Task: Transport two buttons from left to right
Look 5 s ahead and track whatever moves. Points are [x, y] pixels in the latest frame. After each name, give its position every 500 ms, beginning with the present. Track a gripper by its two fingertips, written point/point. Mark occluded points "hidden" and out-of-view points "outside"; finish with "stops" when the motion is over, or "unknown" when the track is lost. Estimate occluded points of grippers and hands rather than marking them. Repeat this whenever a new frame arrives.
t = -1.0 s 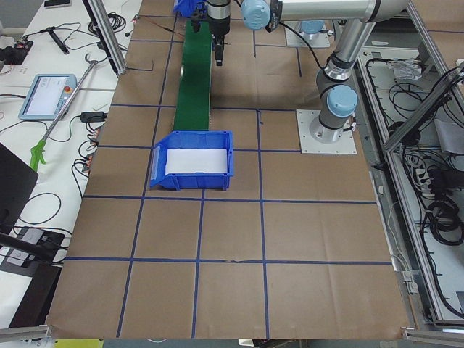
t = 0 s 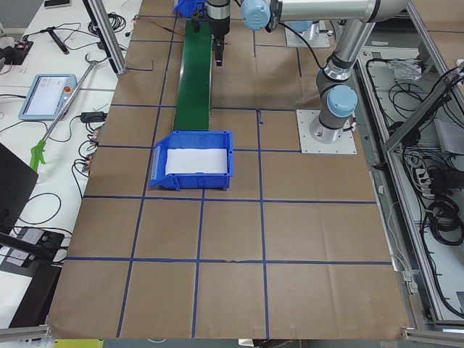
robot's right gripper: outside outside [201, 1]/outside [200, 2]/outside [197, 2]/outside outside outside outside outside stops

